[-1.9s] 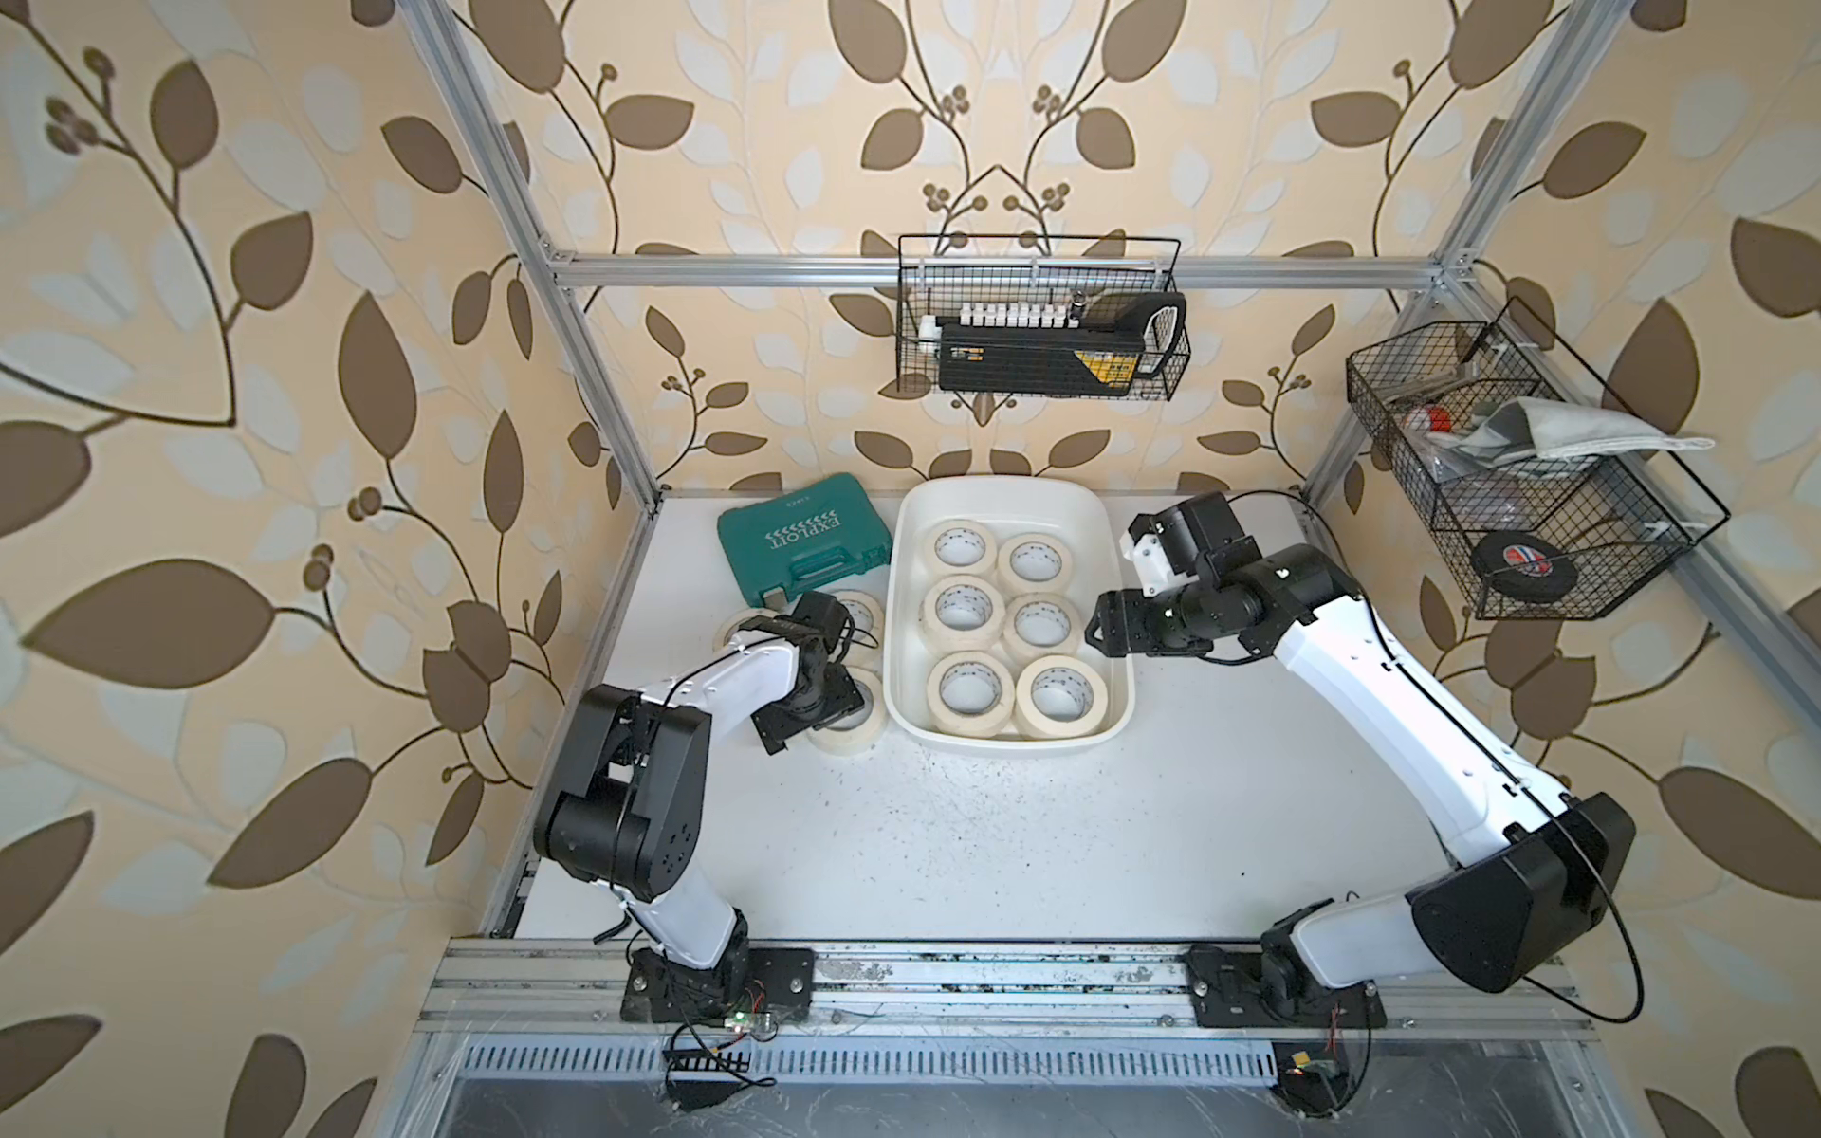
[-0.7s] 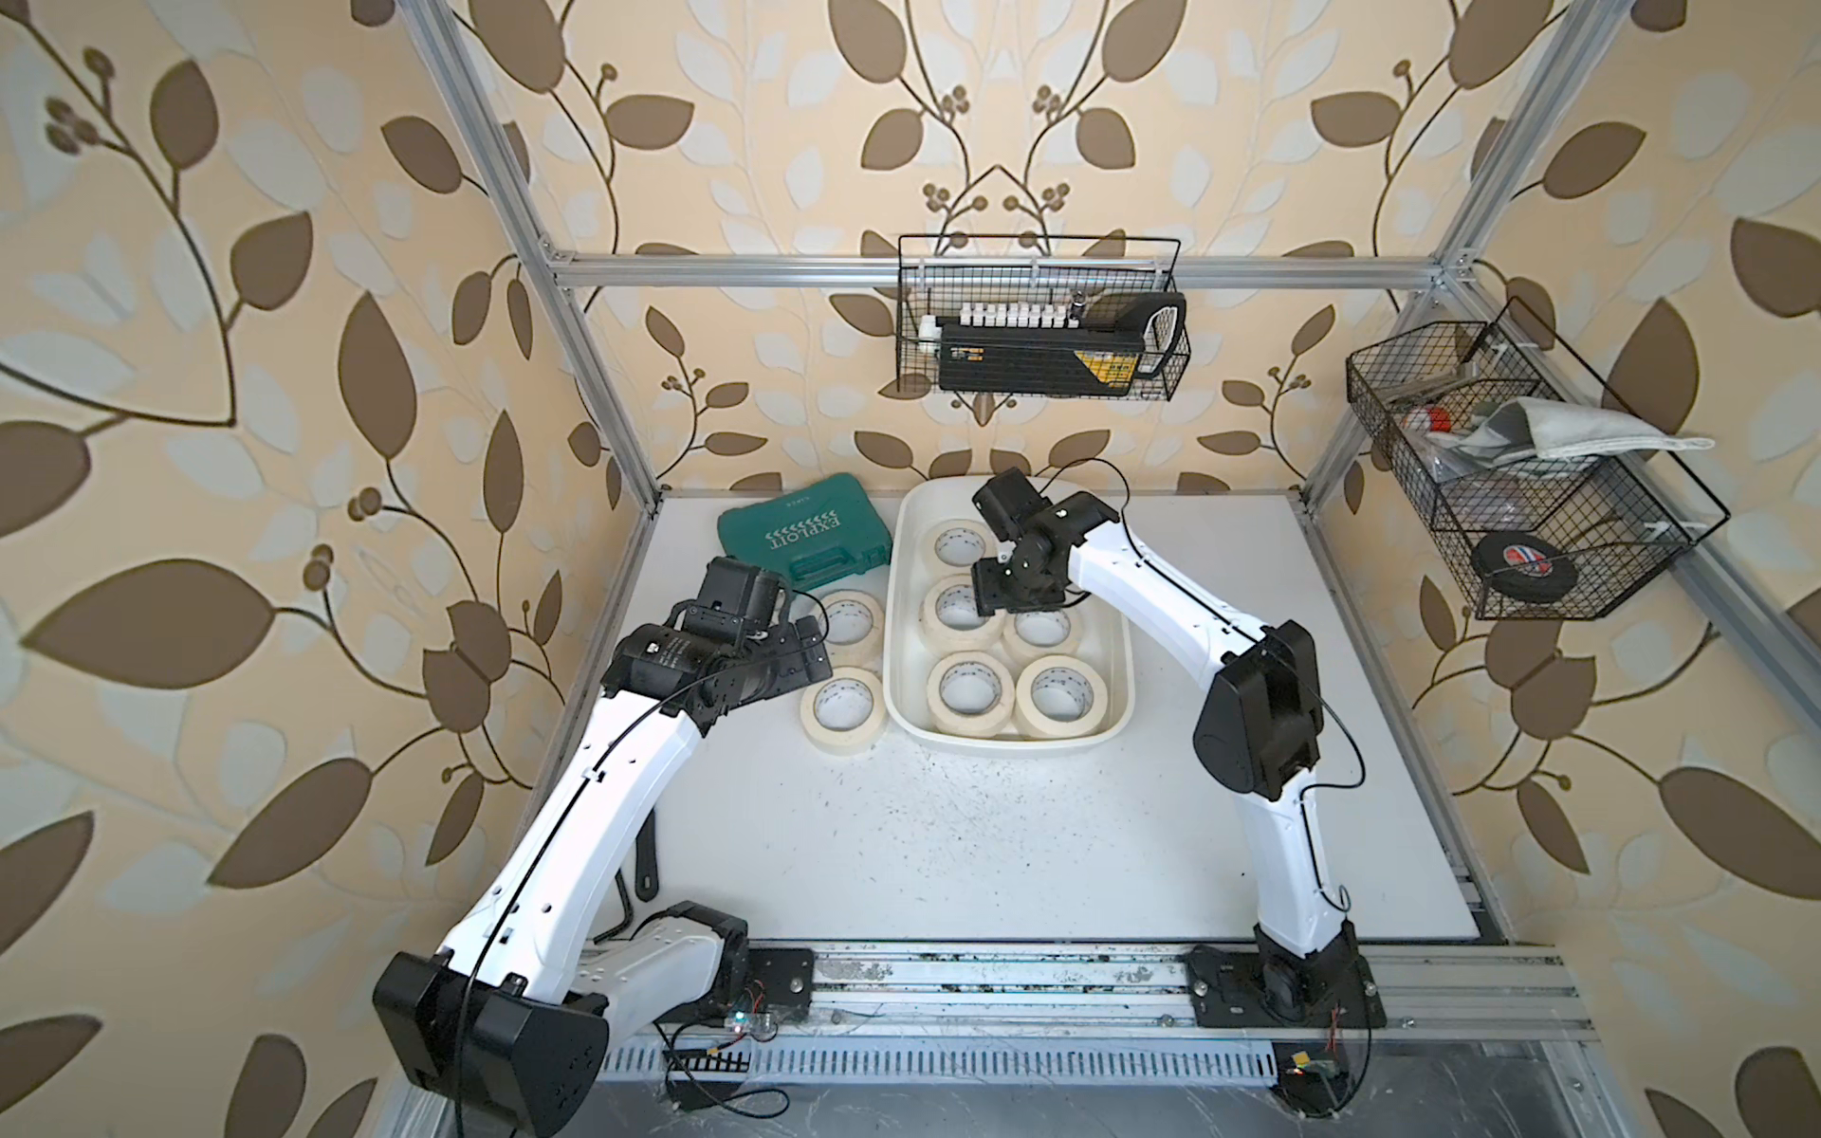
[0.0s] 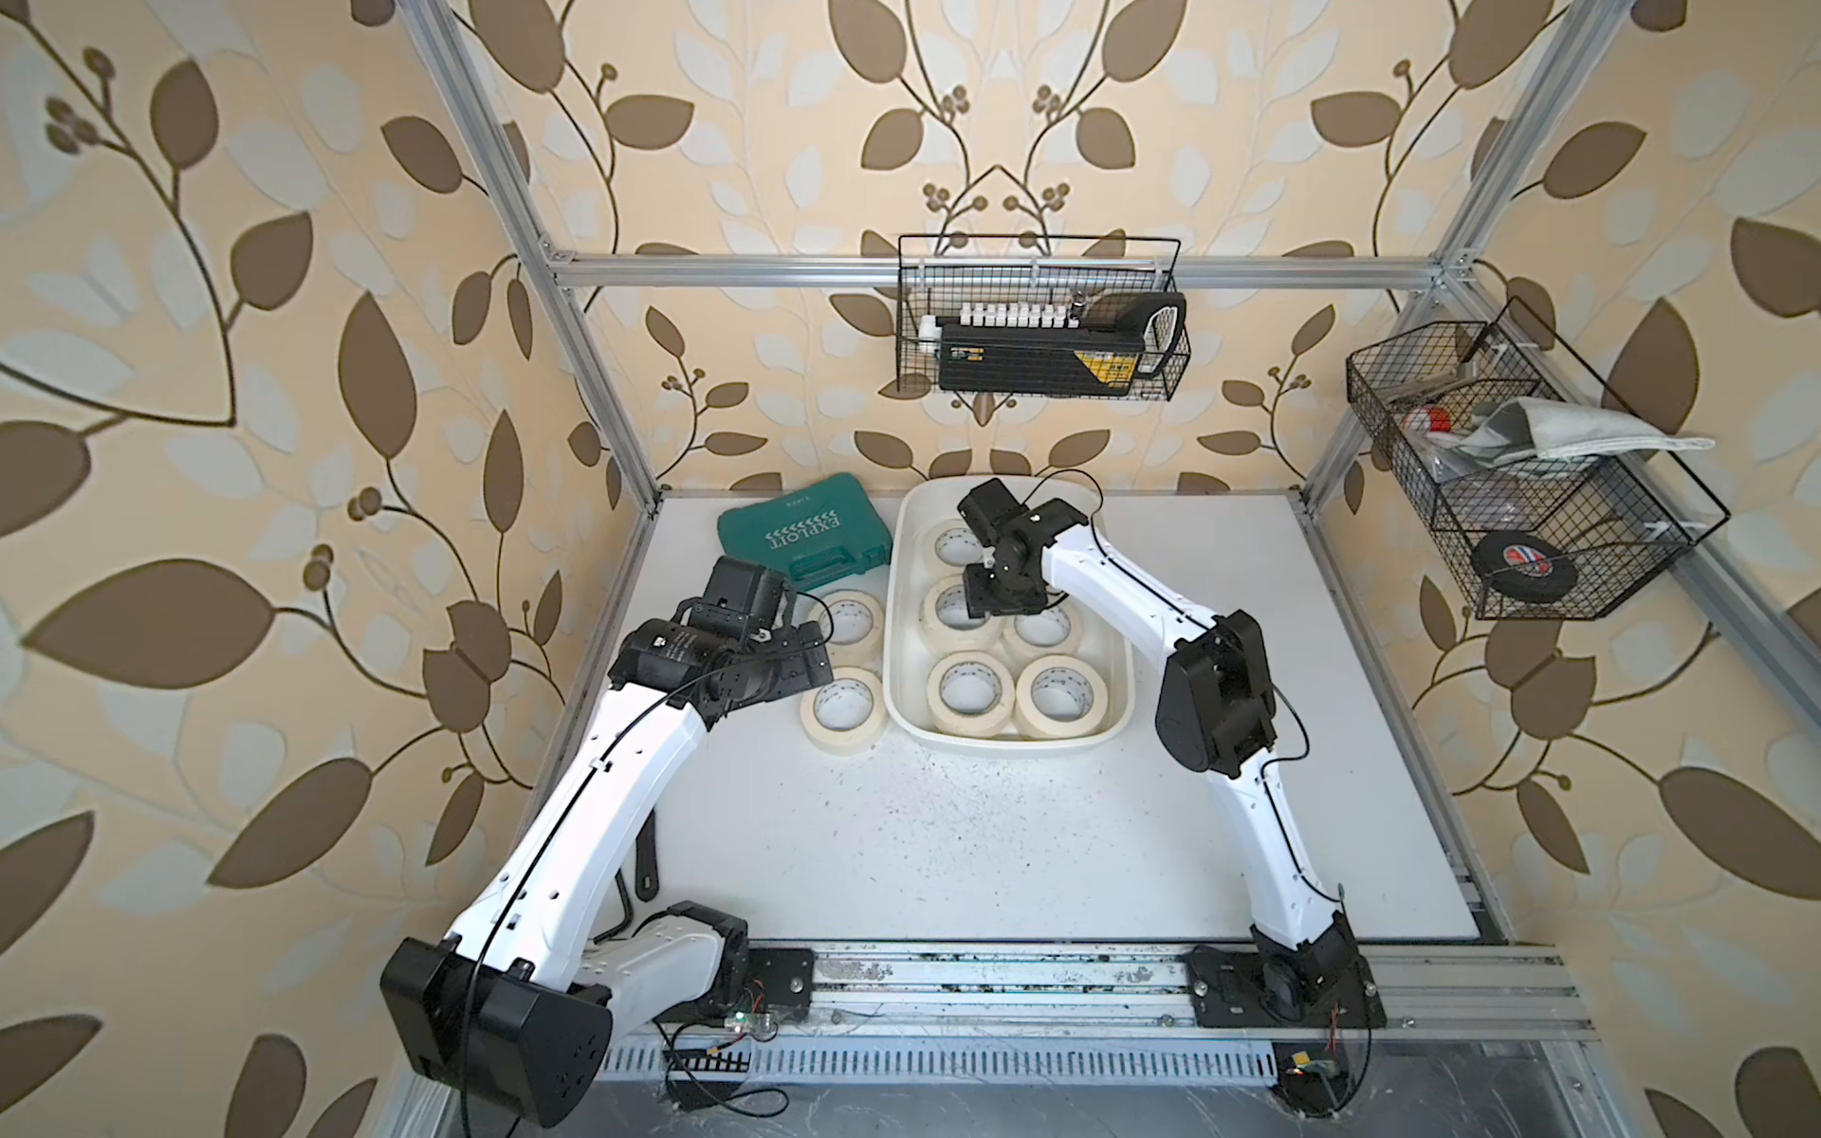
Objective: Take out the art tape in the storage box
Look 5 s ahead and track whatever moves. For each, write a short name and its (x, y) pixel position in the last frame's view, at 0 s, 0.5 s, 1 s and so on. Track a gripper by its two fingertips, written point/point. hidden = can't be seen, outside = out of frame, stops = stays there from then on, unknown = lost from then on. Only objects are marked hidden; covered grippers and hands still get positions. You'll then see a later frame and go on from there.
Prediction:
cream masking tape roll: (962, 612) (962, 612) (962, 612) (990, 583) (1024, 612) (1022, 640) (1015, 660) (1000, 665) (972, 655) (870, 646) (787, 688)
left gripper: (828, 680)/(817, 629) (837, 663)/(828, 612) (851, 643)/(842, 595) (856, 629)/(851, 580) (913, 617)/(916, 566) (968, 648)/(975, 598) (994, 663)/(1003, 623) (977, 657)/(986, 634) (946, 652)/(956, 630) (832, 654)/(847, 635) (744, 710)/(765, 693)
right gripper: (973, 615)/(973, 578) (983, 605)/(990, 585) (984, 603)/(993, 586) (1013, 578)/(1021, 555) (1044, 606)/(1056, 580) (1044, 634)/(1056, 609) (1039, 653)/(1050, 628) (1027, 659)/(1036, 629) (1031, 665)/(1027, 616) stops

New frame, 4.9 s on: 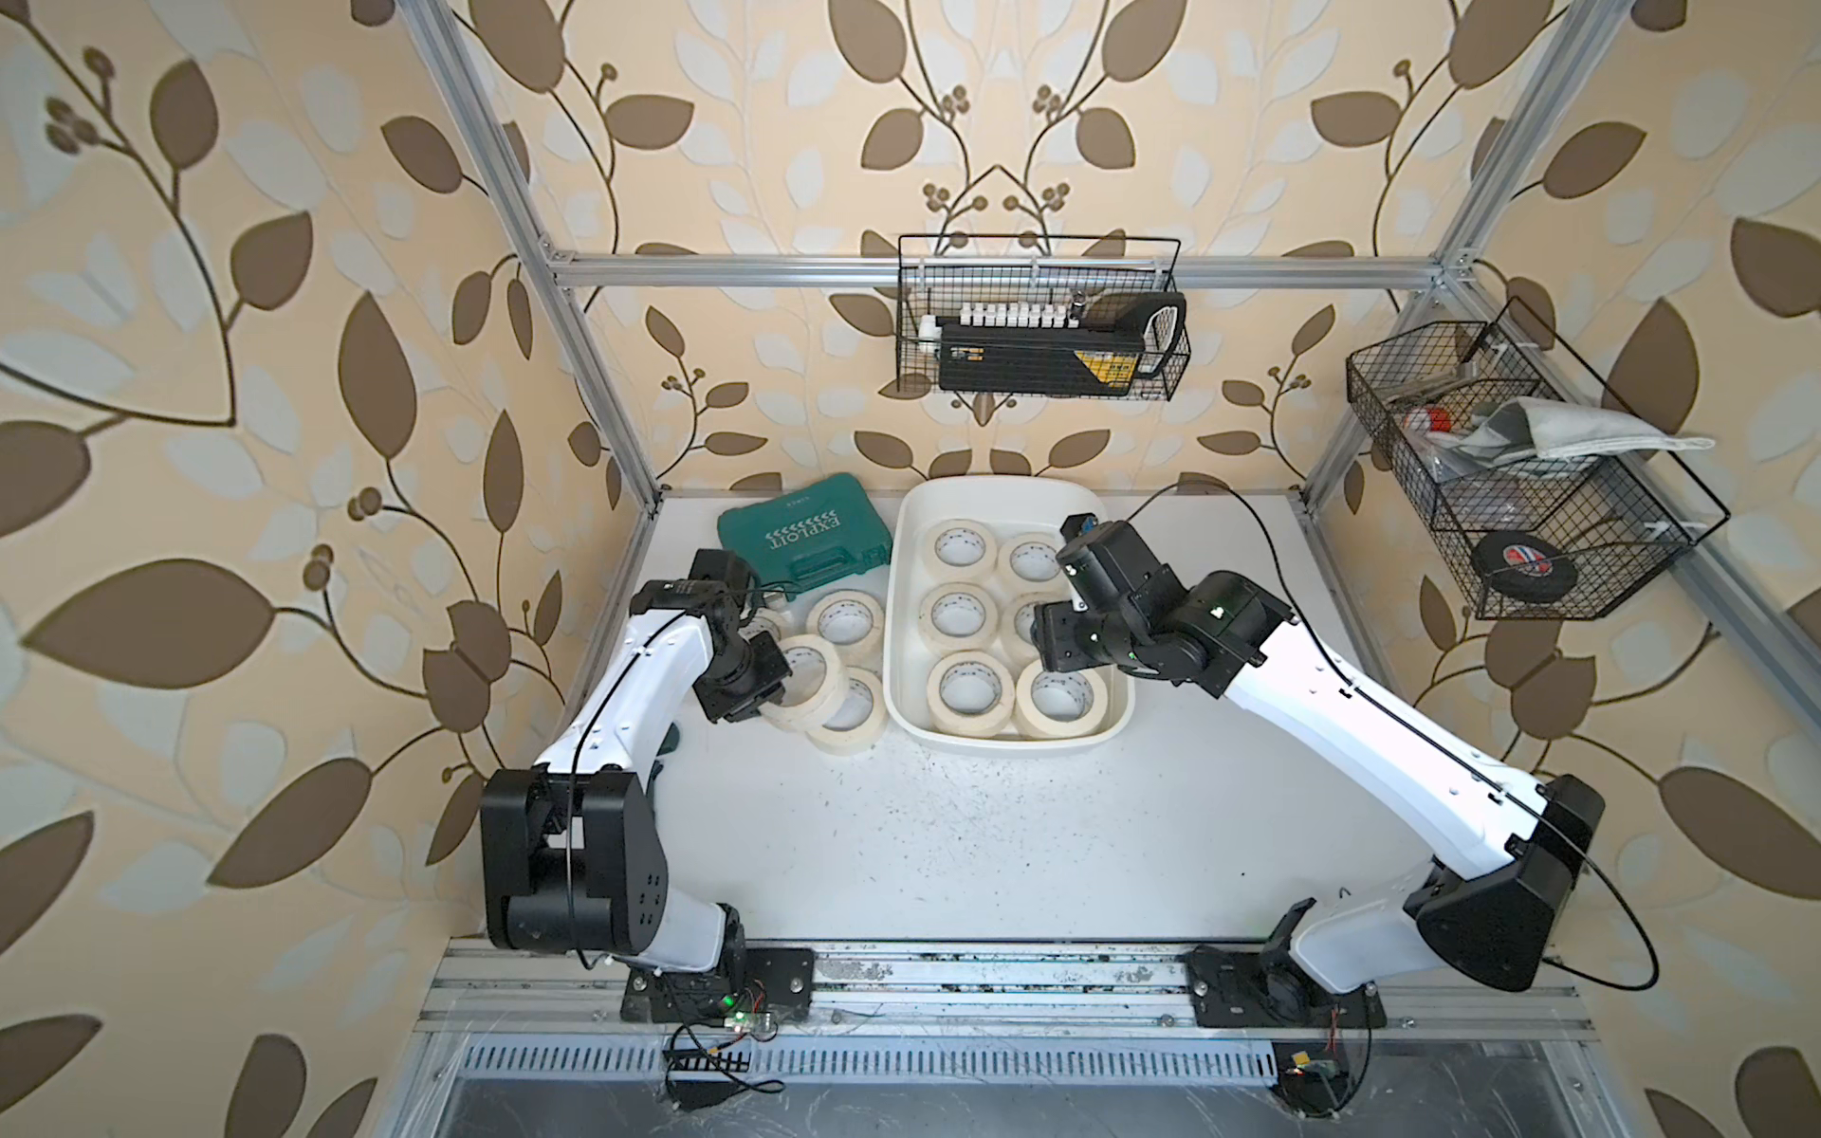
cream masking tape roll: (800, 680) (750, 718) (743, 729) (739, 720) (754, 723) stops
left gripper: (757, 700)/(777, 683) (705, 743)/(728, 725) (701, 755)/(724, 735) (699, 749)/(722, 726) (714, 750)/(738, 727) (715, 734)/(744, 707) (716, 697)/(755, 659) (732, 662)/(766, 621) (806, 645)/(829, 611) (856, 650)/(876, 619) (882, 660)/(898, 622)
right gripper: (1044, 666)/(1039, 612) (1041, 669)/(1036, 615) (1042, 673)/(1036, 619) (1047, 676)/(1041, 622) (1058, 674)/(1053, 621) (1058, 676)/(1054, 626) (1050, 681)/(1043, 632) (1022, 679)/(1015, 633) (989, 682)/(982, 638) (979, 684)/(977, 652) (993, 674)/(997, 649)

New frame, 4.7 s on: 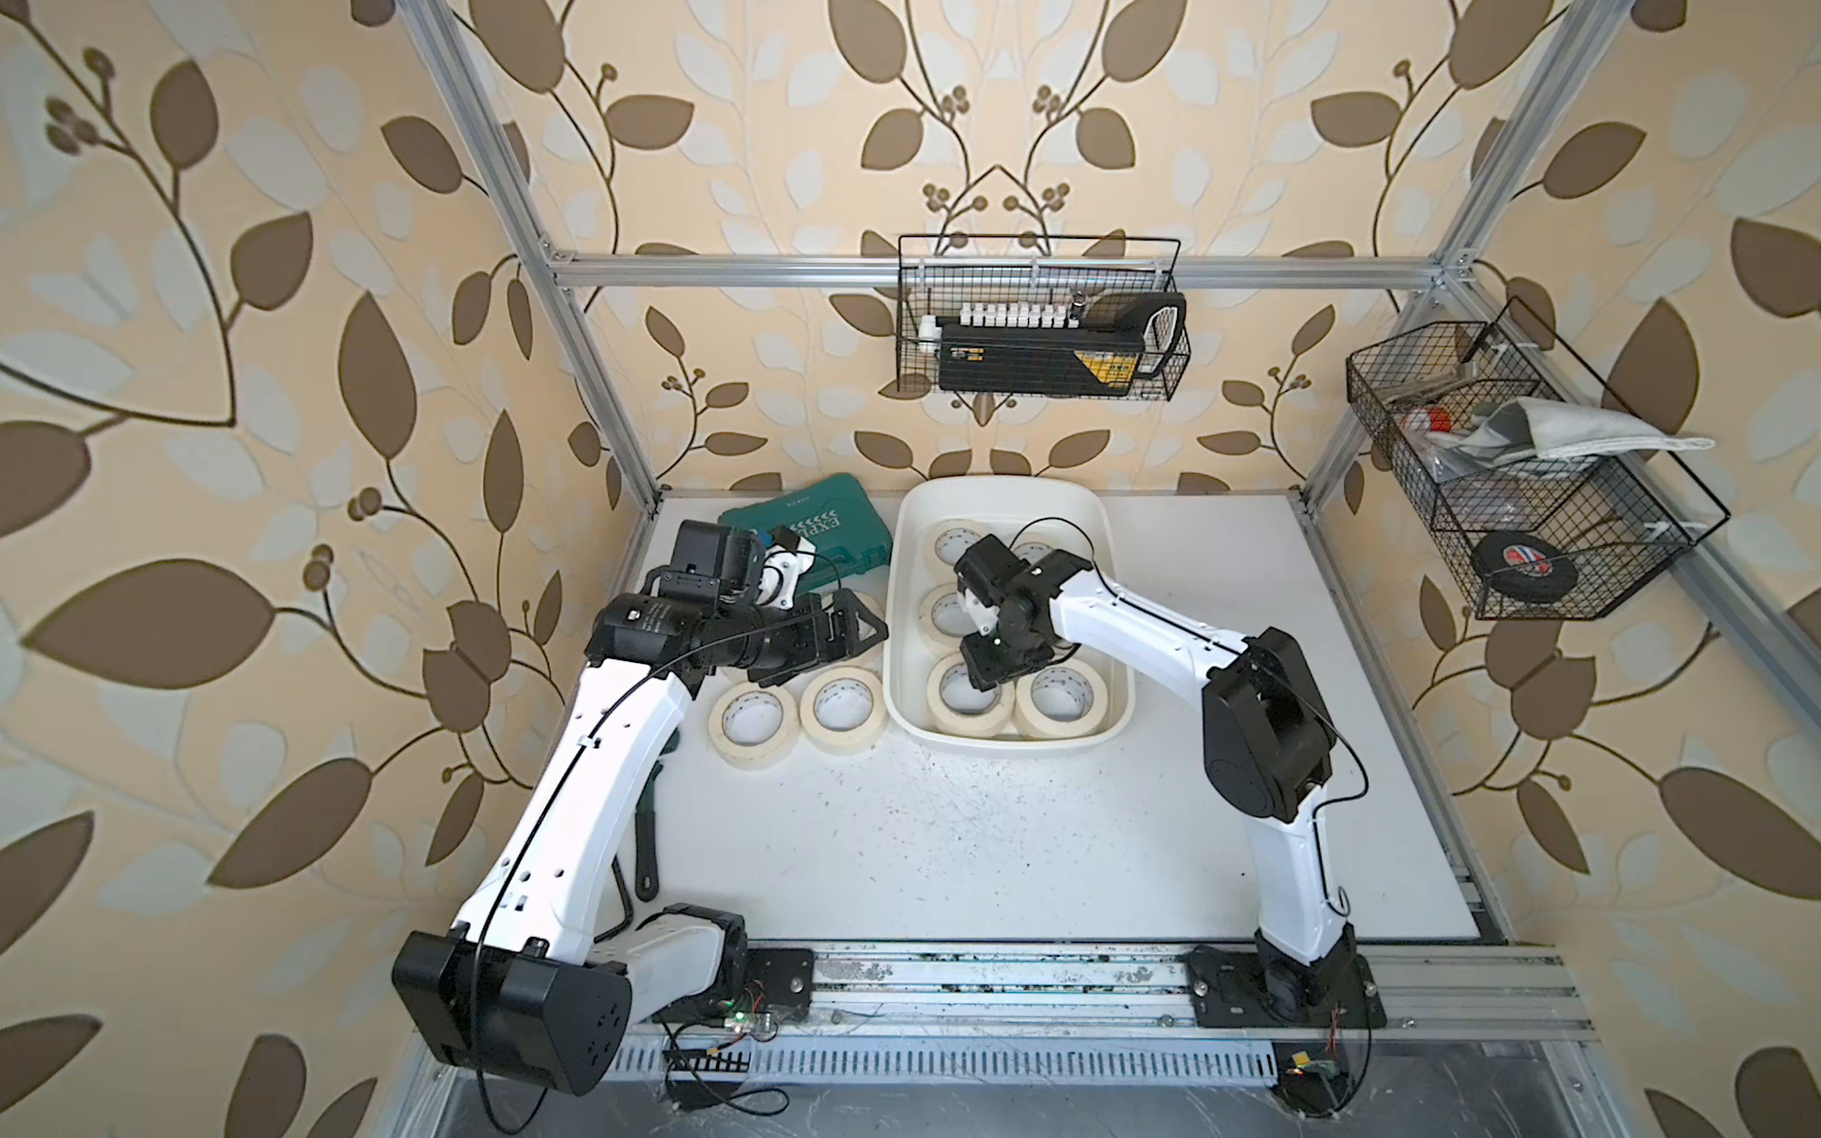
cream masking tape roll: (970, 691) (987, 676) (1003, 661) (1020, 655) (1031, 664) (1026, 669) (1021, 672) (982, 683) (898, 743) (838, 815) (806, 835)
left gripper: (862, 654)/(882, 623) (895, 663)/(908, 622) (928, 672)/(935, 621) (966, 679)/(972, 624) (1002, 680)/(1013, 634) (994, 671)/(1006, 645) (992, 674)/(1004, 651) (951, 688)/(962, 665) (861, 756)/(879, 734) (800, 832)/(827, 811) (771, 859)/(799, 836)
right gripper: (979, 683)/(982, 657) (1002, 669)/(1007, 643) (1025, 654)/(1032, 629) (1044, 651)/(1053, 625) (1055, 661)/(1063, 636) (1054, 668)/(1059, 636) (1061, 668)/(1058, 622) stops

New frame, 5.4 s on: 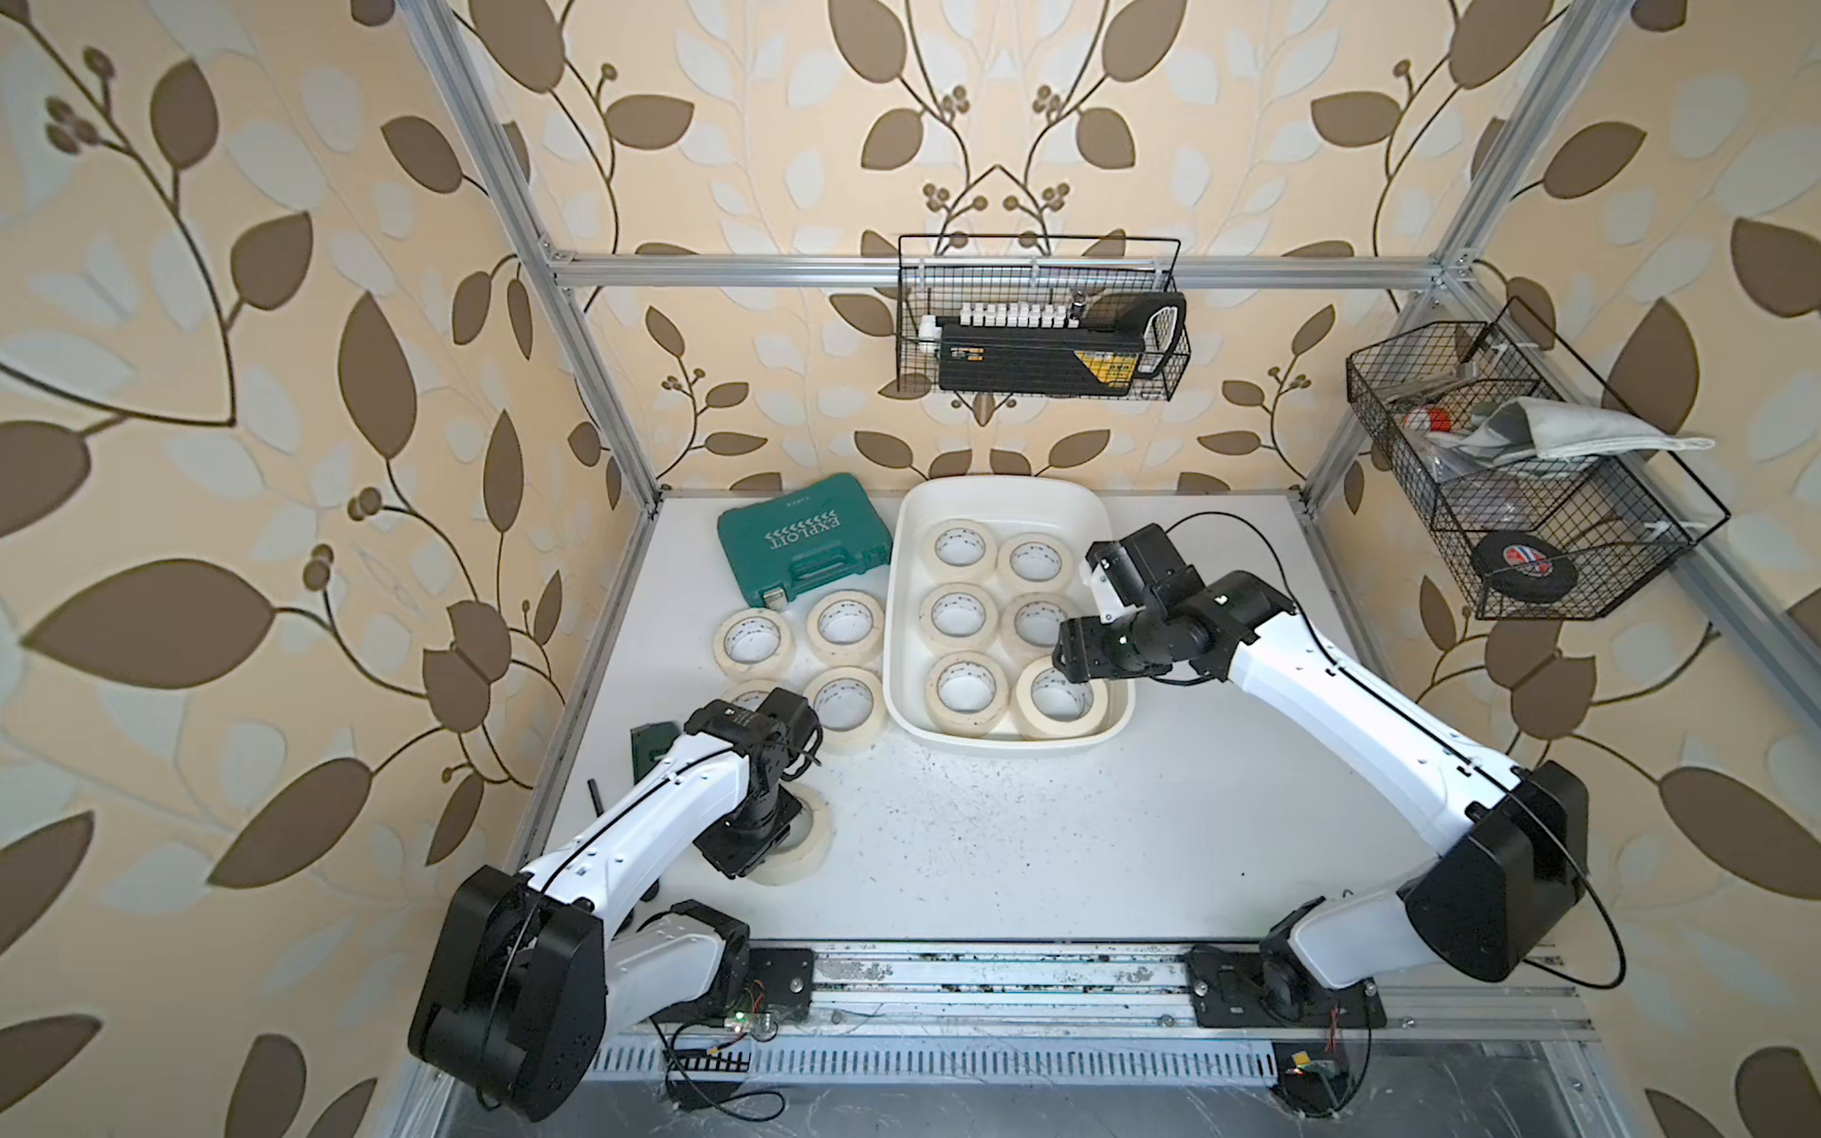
cream masking tape roll: (1061, 697) (1061, 697) (1061, 697) (1061, 697) (1061, 697) (1061, 697) (1061, 697) (1059, 696) (1055, 694) (1052, 685) (1049, 661)
left gripper: (746, 859)/(774, 834) (728, 853)/(754, 825) (728, 853)/(754, 825) (724, 824)/(778, 780) (786, 751)/(804, 700) (837, 715)/(821, 666) (844, 714)/(827, 666) (846, 714)/(829, 665) (848, 714)/(831, 663) (862, 707)/(847, 655) (925, 681)/(918, 627)
right gripper: (1064, 674)/(1061, 629) (1064, 691)/(1059, 649) (1061, 694)/(1056, 652) (1061, 692)/(1054, 648) (1060, 690)/(1051, 644) (1062, 688)/(1053, 645) (1069, 687)/(1062, 646) (1075, 683)/(1073, 652) (1078, 680)/(1081, 660) (1078, 674)/(1082, 653) (1073, 650)/(1081, 625)

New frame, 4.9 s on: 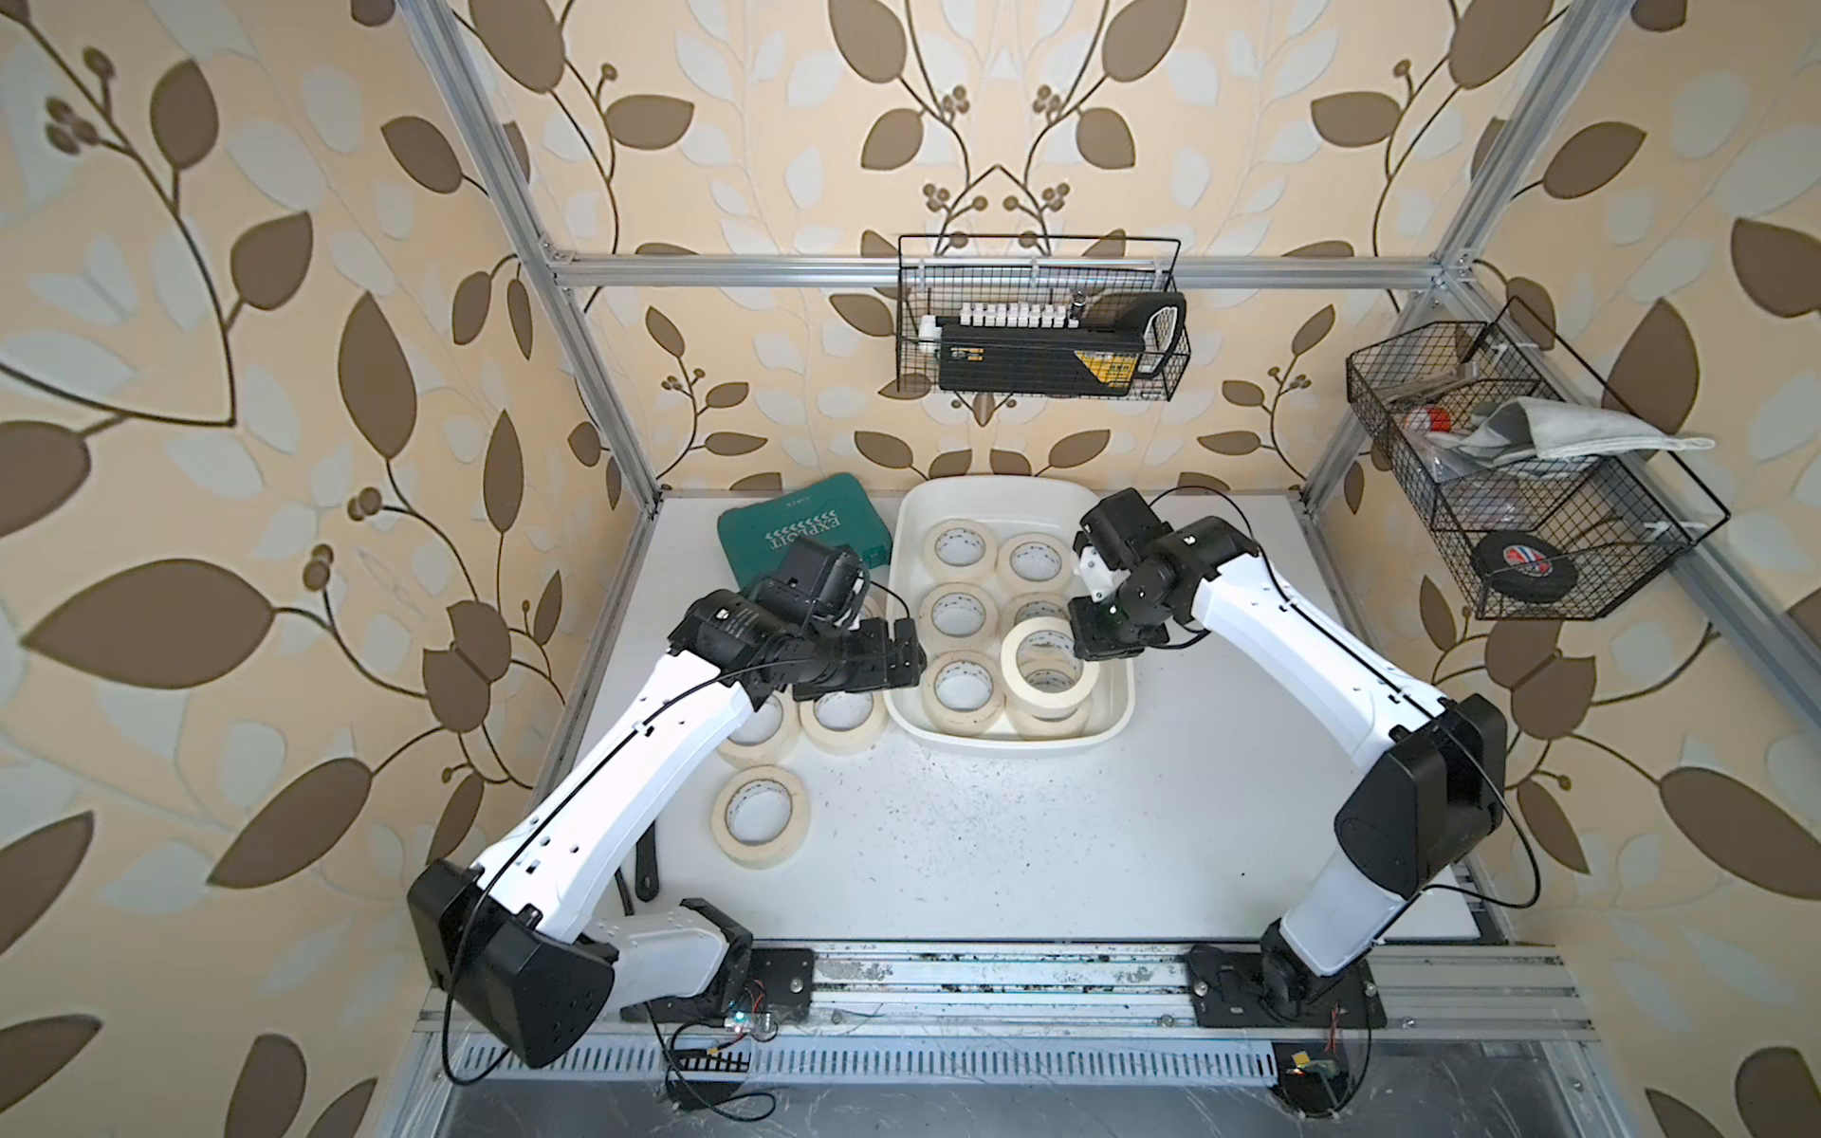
cream masking tape roll: (1050, 660) (1047, 666) (1044, 672) (1040, 678) (1036, 681) (1032, 673) (1017, 662) (990, 674) (953, 709) (916, 744) (879, 779)
left gripper: (919, 680)/(910, 626) (947, 684)/(946, 631) (976, 688)/(982, 636) (998, 693)/(1009, 641) (996, 697)/(1006, 644) (998, 694)/(1008, 642) (992, 685)/(1002, 641) (967, 677)/(976, 651) (926, 718)/(940, 694) (884, 759)/(904, 737) (842, 799)/(868, 779)
right gripper: (1075, 649)/(1084, 623) (1062, 657)/(1069, 631) (1049, 665)/(1054, 639) (1039, 671)/(1042, 647) (1040, 674)/(1043, 650) (1042, 667)/(1046, 641) (1037, 656)/(1043, 630) (1013, 669)/(1019, 640) (1013, 665)/(1017, 631) (1013, 661)/(1015, 621) (1013, 657)/(1013, 612)

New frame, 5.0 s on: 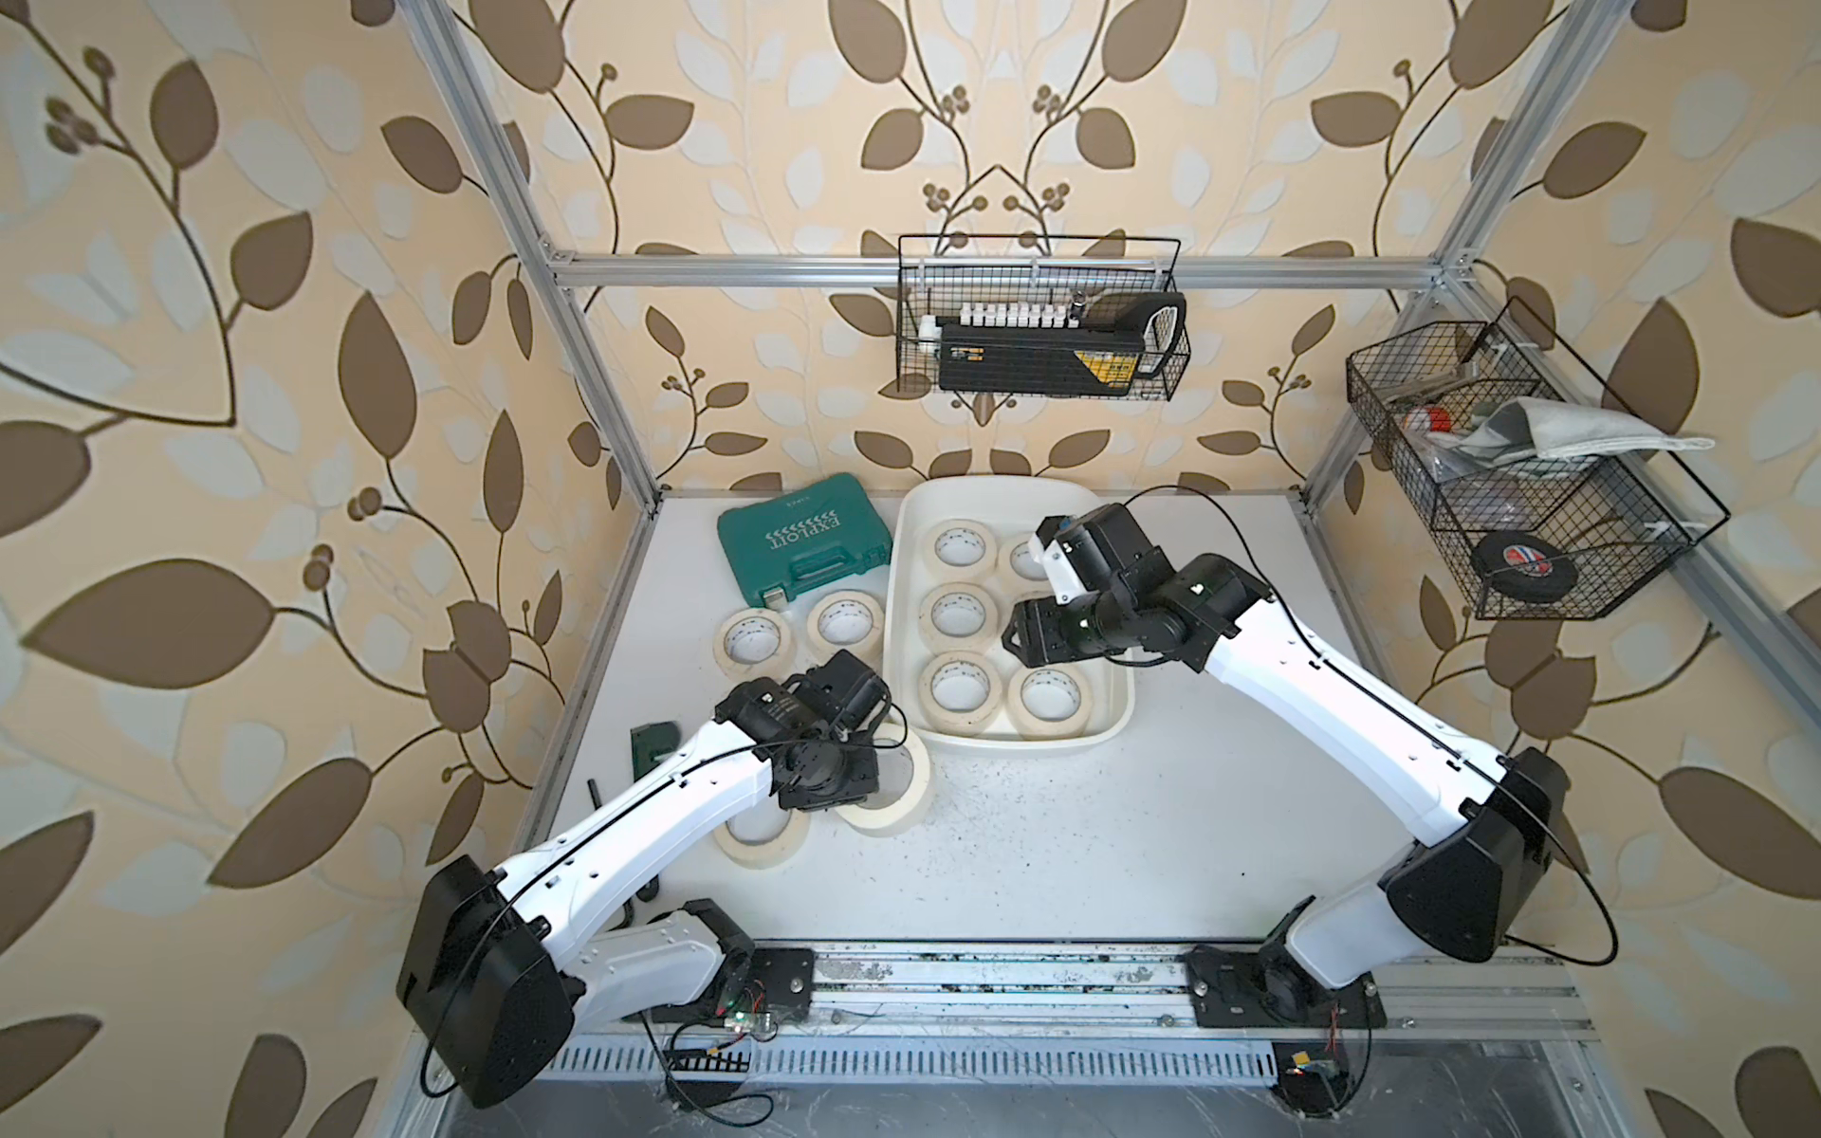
cream masking tape roll: (962, 688) (962, 688) (962, 688) (962, 688) (962, 688) (962, 688) (962, 688) (962, 688) (971, 673) (996, 649) (1013, 649)
left gripper: (842, 799)/(868, 780) (840, 825)/(866, 805) (841, 826)/(870, 806) (842, 814)/(869, 792) (884, 740)/(898, 699) (919, 711)/(921, 654) (916, 711)/(919, 652) (916, 711)/(919, 652) (918, 711)/(921, 652) (938, 699)/(941, 640) (962, 680)/(965, 623)
right gripper: (1013, 657)/(1013, 612) (1014, 658)/(1014, 613) (1016, 663)/(1016, 618) (1021, 667)/(1021, 622) (1021, 679)/(1018, 634) (997, 688)/(989, 645) (975, 683)/(969, 647) (973, 683)/(976, 657) (986, 667)/(991, 641) (1018, 645)/(1027, 620) (1039, 649)/(1047, 623)

